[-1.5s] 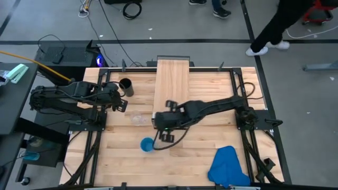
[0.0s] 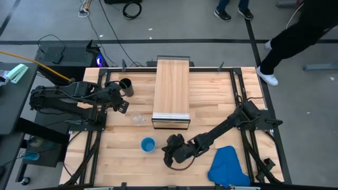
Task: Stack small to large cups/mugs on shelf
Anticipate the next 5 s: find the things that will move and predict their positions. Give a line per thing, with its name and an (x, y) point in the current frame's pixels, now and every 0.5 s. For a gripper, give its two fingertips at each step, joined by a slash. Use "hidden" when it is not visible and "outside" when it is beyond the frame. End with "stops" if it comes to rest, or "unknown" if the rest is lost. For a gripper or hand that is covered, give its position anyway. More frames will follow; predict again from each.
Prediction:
blue plastic cup: (148, 145) (140, 149) (131, 153) (126, 156) (126, 158) (126, 157) (126, 154) (126, 150) (129, 149) (129, 150) (132, 150)
robot's left gripper: (123, 100)/(125, 101) (124, 100)/(126, 101) (120, 109)/(121, 110) (108, 131)/(110, 132) (106, 150)/(108, 150) (117, 160)/(118, 160) (114, 159)/(117, 161) (113, 153)/(116, 155) (118, 154)/(121, 156) (120, 155)/(124, 157) (123, 153)/(126, 155)
robot's right gripper: (162, 149)/(162, 149) (151, 146)/(151, 146) (156, 150)/(156, 150) (154, 150)/(154, 149) (155, 151)/(155, 151) (155, 153)/(155, 153) (157, 159)/(157, 159) (157, 159)/(157, 158) (157, 159)/(157, 158) (156, 157)/(156, 157) (149, 155)/(149, 155)

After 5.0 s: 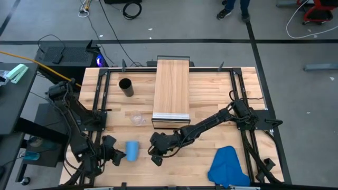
blue plastic cup: (132, 150) (137, 152) (143, 154) (145, 154) (144, 154) (142, 153) (140, 152) (140, 150) (142, 149) (142, 150) (140, 153)
robot's left gripper: (123, 153)/(126, 155) (120, 140)/(123, 143) (125, 151)/(127, 153) (132, 166)/(134, 168) (137, 166)/(139, 168) (137, 164)/(140, 166) (137, 164)/(139, 165) (142, 167)/(144, 169) (134, 156)/(136, 157) (122, 141)/(124, 143) (129, 149)/(130, 150)
robot's right gripper: (149, 155)/(149, 155) (156, 159)/(157, 158) (155, 153)/(155, 152) (153, 152)/(154, 151) (151, 147)/(152, 145) (149, 142)/(150, 141) (149, 140)/(150, 140) (151, 146)/(151, 146) (154, 149)/(154, 149) (162, 148)/(163, 148) (166, 149)/(166, 149)

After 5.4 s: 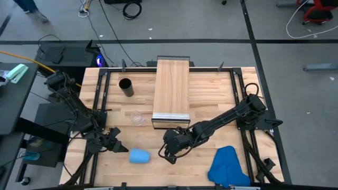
blue plastic cup: (139, 156) (139, 158) (139, 158) (141, 158) (143, 158) (141, 155) (123, 139) (117, 136) (117, 139) stops
robot's left gripper: (127, 151)/(129, 152) (126, 156)/(128, 156) (129, 159)/(131, 159) (134, 156)/(136, 156) (137, 154)/(137, 154) (140, 158)/(140, 158) (123, 141)/(123, 141) (116, 138)/(116, 138) (119, 144)/(119, 144) stops
robot's right gripper: (166, 149)/(166, 148) (163, 154)/(163, 154) (159, 159)/(159, 159) (158, 157)/(158, 157) (158, 157)/(158, 157) (158, 160)/(159, 159) (169, 148)/(170, 148) (172, 146)/(172, 145) stops

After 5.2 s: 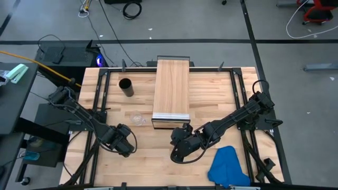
robot's left gripper: (121, 144)/(122, 144) (121, 144)/(123, 145) (120, 143)/(124, 146) (119, 143)/(123, 146) (117, 142)/(122, 145) (122, 137)/(126, 139) (128, 119)/(130, 122) (132, 103)/(133, 105) stops
robot's right gripper: (171, 144)/(171, 143) (171, 144)/(171, 143) (171, 144)/(171, 143) (171, 144)/(171, 143) (171, 144)/(171, 143) (170, 142)/(171, 142) (168, 134)/(168, 134) (177, 100)/(177, 100) (191, 85)/(191, 85) (196, 84)/(196, 84) (189, 85)/(189, 85)

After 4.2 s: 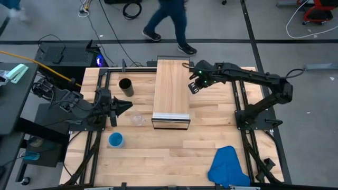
wooden shelf with black frame: (172, 92) (171, 93) (170, 93) (168, 94) (164, 93) (160, 93) (159, 93) (159, 93) (159, 93) stops
robot's right gripper: (194, 85)/(194, 85) (191, 84)/(191, 84) (188, 84)/(188, 84) (183, 88)/(183, 88) (178, 87)/(178, 86) (175, 89)/(175, 89) (185, 98)/(185, 98) (183, 112)/(183, 112) (179, 116)/(179, 116) (178, 119)/(178, 119) (177, 120)/(177, 120)

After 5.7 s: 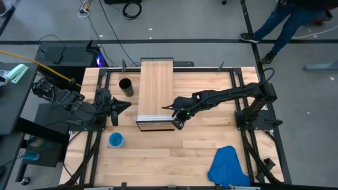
robot's left gripper: (131, 103)/(131, 103) (131, 103)/(131, 104) (131, 103)/(131, 104) (131, 103)/(131, 103) (129, 98)/(129, 98) (118, 91)/(119, 92) (113, 90)/(113, 90) (109, 87)/(110, 87) (108, 85)/(108, 85) (104, 83)/(104, 84) (102, 84)/(101, 85)
robot's right gripper: (176, 121)/(176, 121) (181, 122)/(182, 122) (184, 121)/(184, 121) (201, 98)/(201, 97) (215, 90)/(215, 89) (218, 98)/(217, 98) (217, 102)/(217, 102) stops

